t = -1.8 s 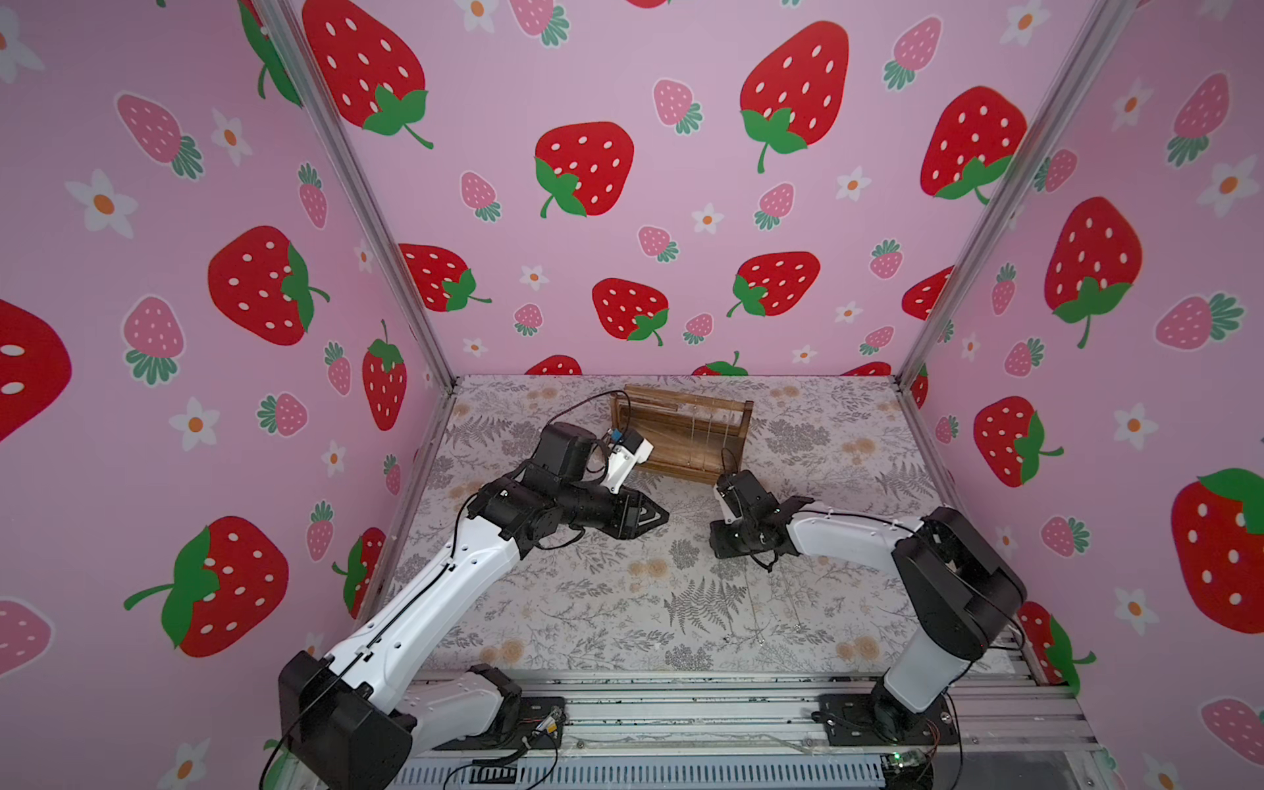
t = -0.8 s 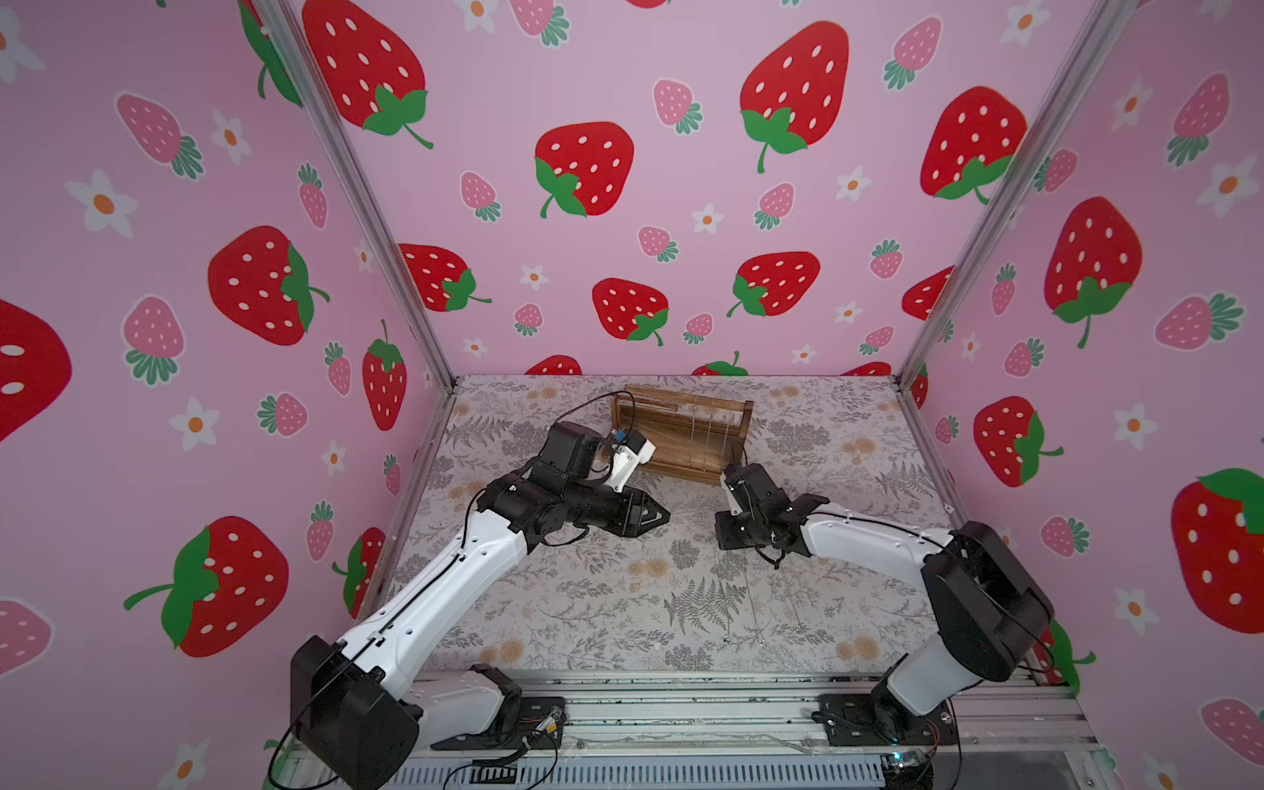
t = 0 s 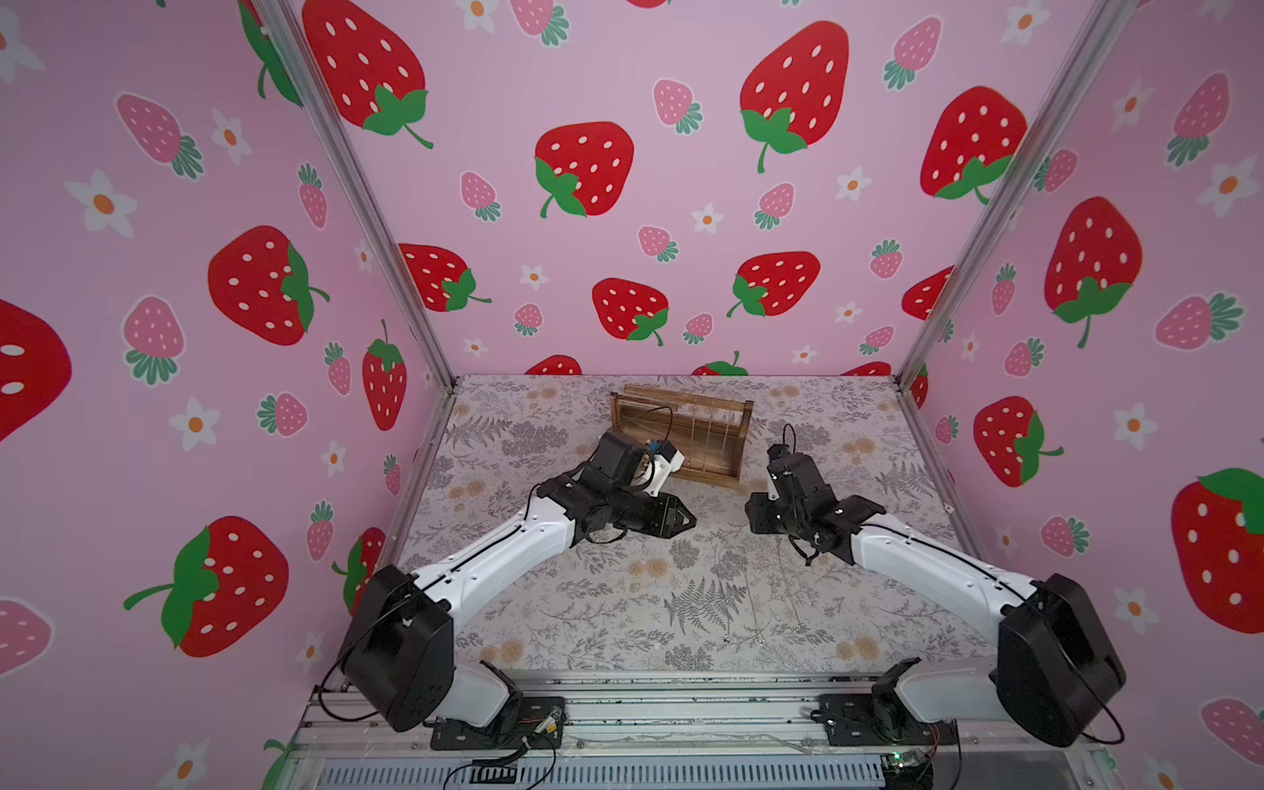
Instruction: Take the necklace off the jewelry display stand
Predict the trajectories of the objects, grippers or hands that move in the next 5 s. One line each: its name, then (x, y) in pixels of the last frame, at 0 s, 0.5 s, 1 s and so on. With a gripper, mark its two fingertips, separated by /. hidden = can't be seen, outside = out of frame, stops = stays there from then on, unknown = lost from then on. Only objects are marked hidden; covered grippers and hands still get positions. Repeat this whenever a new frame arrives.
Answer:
robot's left gripper: (685, 521)/(695, 523) (692, 536)/(692, 536) (693, 543)/(693, 543) (701, 546)/(701, 546) (706, 546)/(706, 546) (710, 544)/(710, 544) (712, 541)/(712, 541) (713, 537)/(713, 537) (711, 534)/(711, 534) (712, 534)/(712, 534) (701, 516)/(701, 516)
robot's right gripper: (745, 509)/(763, 509) (734, 533)/(734, 533) (729, 538)/(730, 538) (726, 538)/(726, 538) (716, 537)/(716, 537) (713, 527)/(713, 527) (712, 524)/(712, 524) (711, 520)/(711, 520) (710, 518)/(710, 518) (714, 519)/(714, 519) (743, 508)/(743, 508)

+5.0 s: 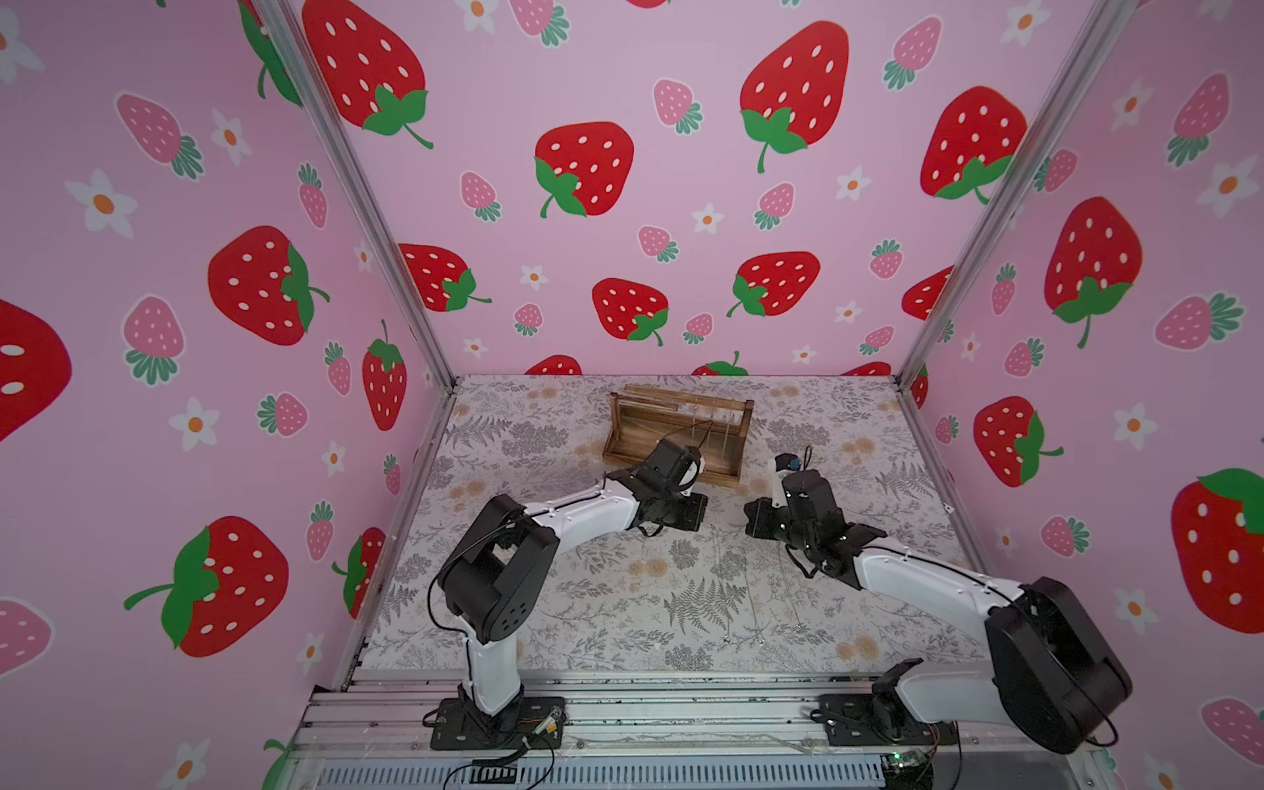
thin chain necklace: (693, 429) (693, 429) (693, 429) (693, 429) (691, 429) (684, 429) (651, 429) (623, 438) (639, 492) (683, 562) (703, 599)
robot's left gripper: (701, 516)/(701, 516) (680, 444)/(693, 447) (683, 423)/(696, 427) (689, 406)/(700, 409) (691, 403)/(696, 405) (687, 404)/(687, 404) (640, 398)/(640, 398) (608, 400)/(608, 400) (632, 440)/(632, 440) (688, 550)/(688, 550) (711, 592)/(711, 592)

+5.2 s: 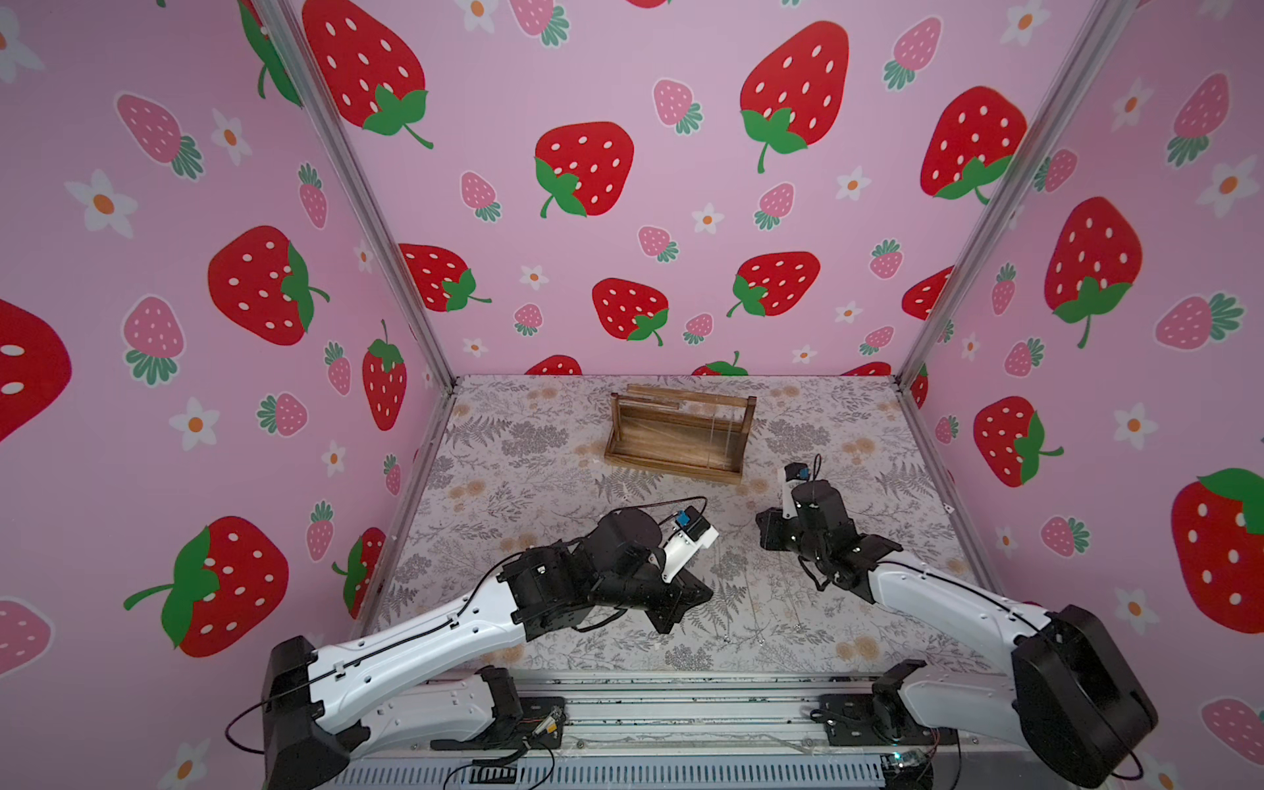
thin chain necklace: (705, 606) (708, 604) (707, 599) (702, 590) (698, 584) stops
robot's left gripper: (710, 595)/(710, 595) (716, 592)/(716, 593) (714, 570)/(714, 570) (692, 542)/(692, 542) (688, 535)/(688, 535) (692, 524)/(692, 524) (687, 521)/(696, 525) (684, 496)/(691, 498) (670, 509)/(677, 512) stops
robot's right gripper: (756, 517)/(761, 517) (755, 517)/(760, 517) (754, 518)/(759, 518) (753, 520)/(758, 521) (753, 521)/(757, 521) (752, 521)/(757, 521) (752, 521)/(757, 522) (733, 534)/(742, 534) (741, 538)/(757, 536) (746, 544)/(762, 541) (750, 550)/(767, 547)

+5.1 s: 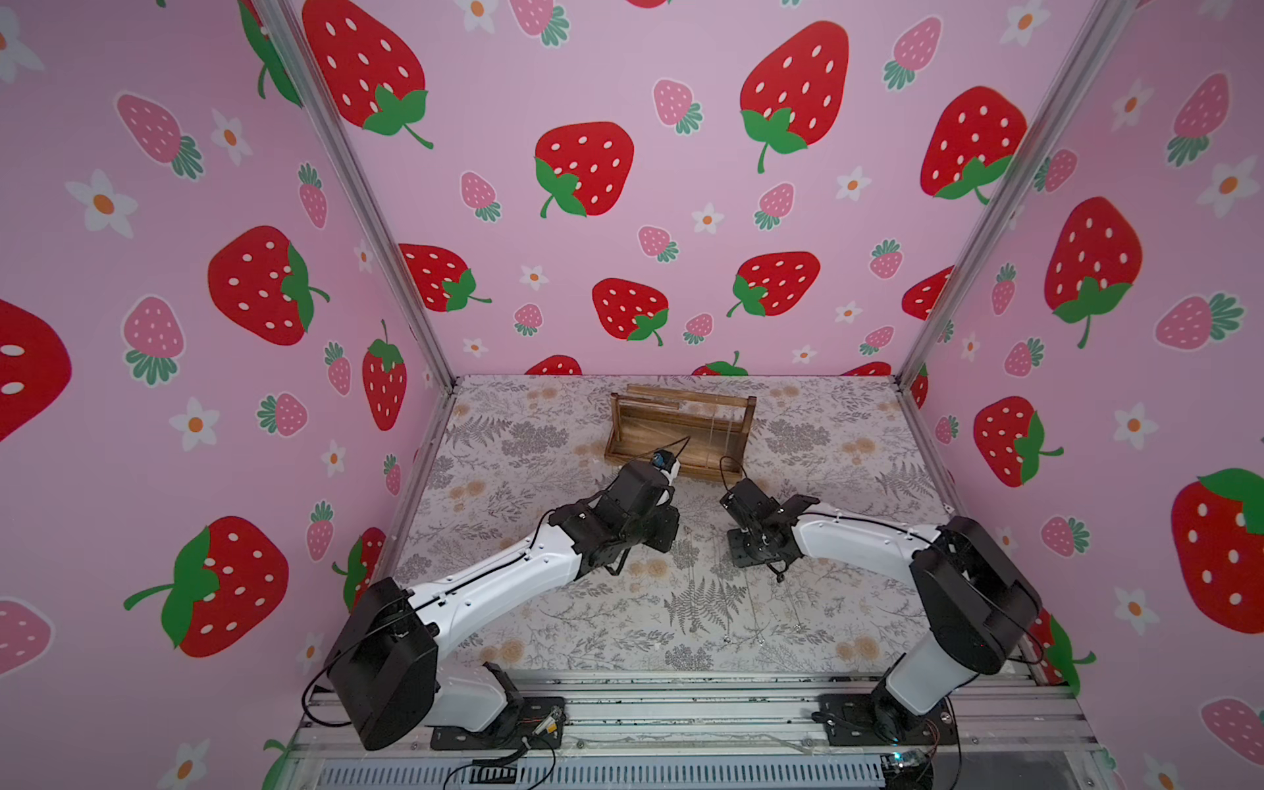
robot's left gripper: (667, 513)/(674, 516) (667, 513)/(673, 515) (666, 514)/(673, 516) (666, 514)/(673, 517) (666, 514)/(673, 517) (667, 514)/(674, 517) (680, 498)/(692, 502) (709, 425)/(720, 429) (707, 412)/(719, 416) (707, 410)/(708, 410) (702, 412)/(702, 412)
robot's right gripper: (750, 551)/(767, 548) (748, 552)/(764, 549) (751, 543)/(768, 541) (752, 537)/(769, 536) (752, 535)/(769, 534) (756, 533)/(773, 532) (781, 513)/(799, 514) (791, 518)/(813, 520) (786, 518)/(808, 521) (781, 524)/(802, 526) (777, 526)/(798, 528)

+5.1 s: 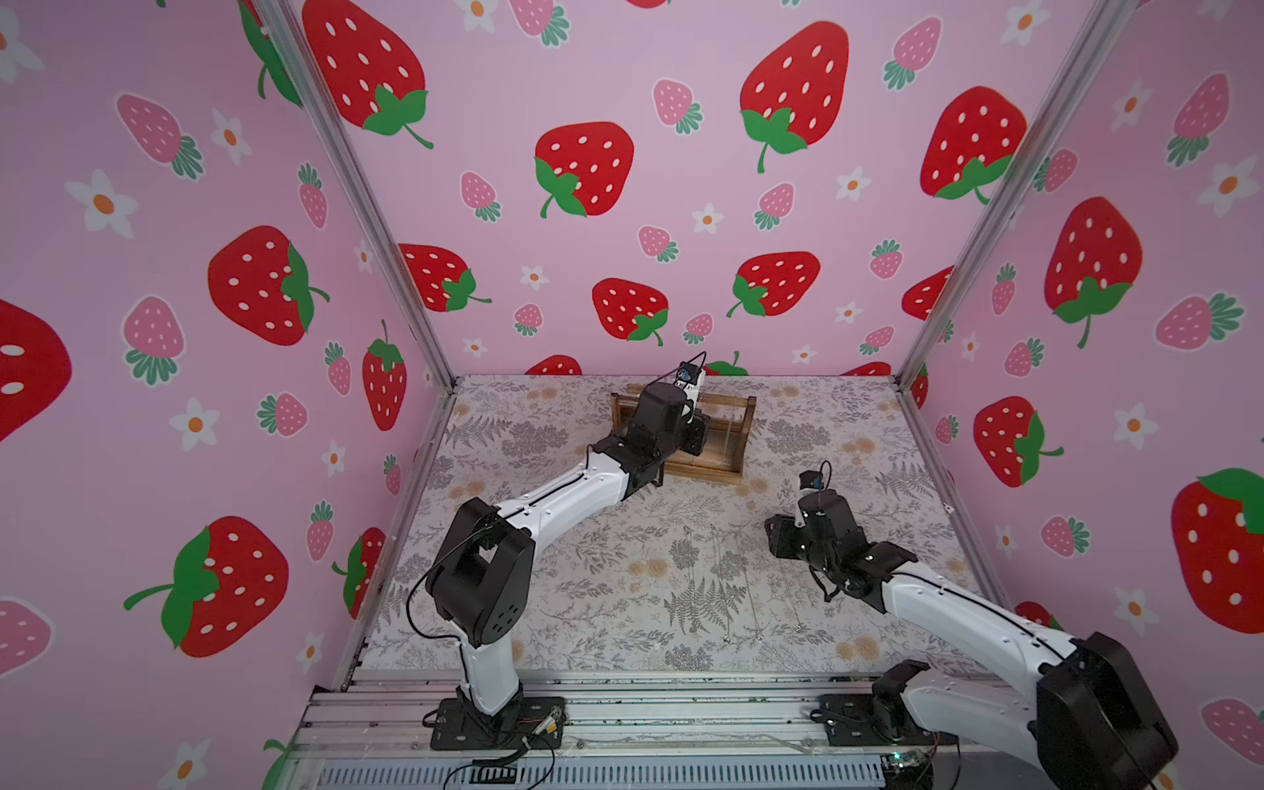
robot's left gripper: (700, 412)/(700, 412) (692, 427)/(692, 427) (687, 445)/(687, 445) (685, 452)/(685, 452) (682, 461)/(682, 461) (674, 461)/(689, 466) (677, 456)/(692, 461) (680, 423)/(695, 429) (681, 402)/(693, 406) stops

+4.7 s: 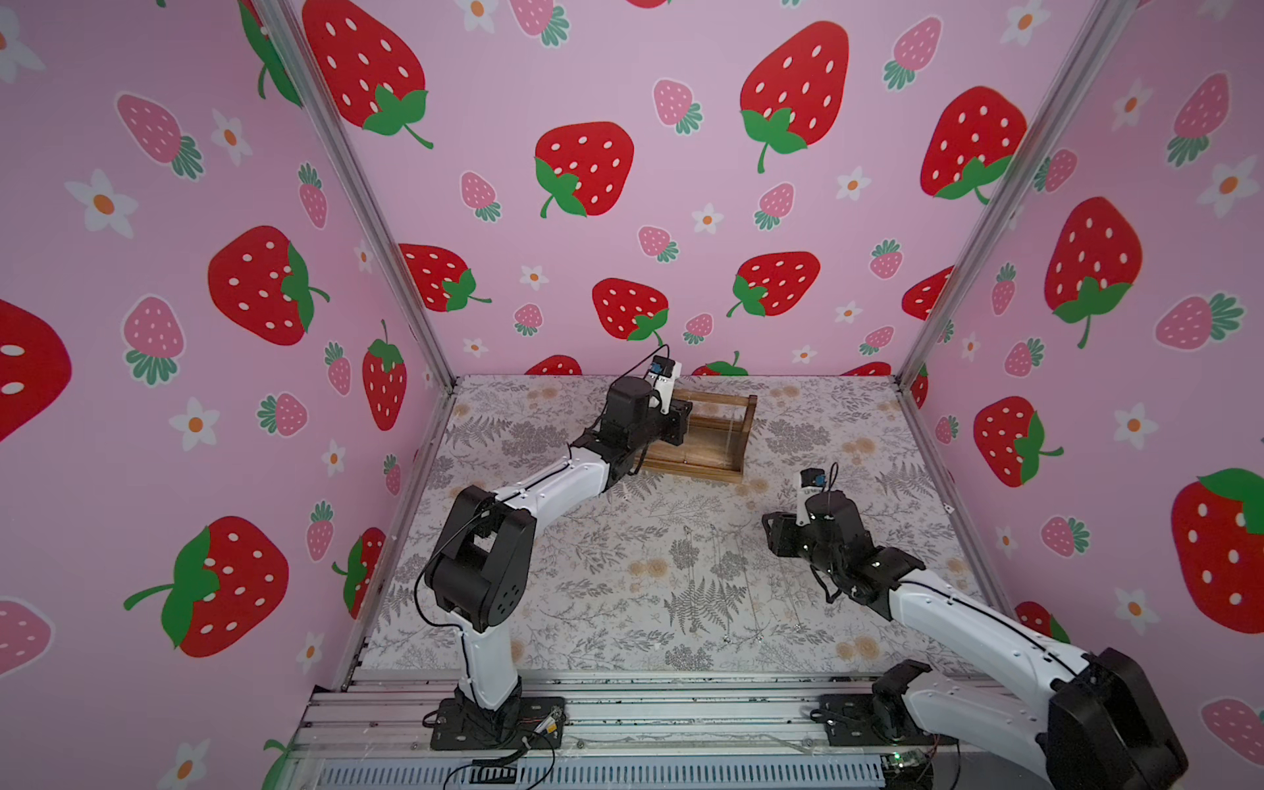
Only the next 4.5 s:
thin chain necklace: (693, 427) (685, 427) (670, 427) (652, 432) (634, 437) (644, 477) (664, 527) (669, 557) (666, 574) (662, 591)
robot's left gripper: (688, 404)/(692, 405) (684, 402)/(684, 402) (659, 395)/(659, 395) (627, 385)/(627, 385) (610, 397)/(610, 397) (642, 438)/(642, 438) (676, 511)/(676, 511) (672, 548)/(672, 548) (666, 565)/(666, 565) (665, 577)/(665, 577)

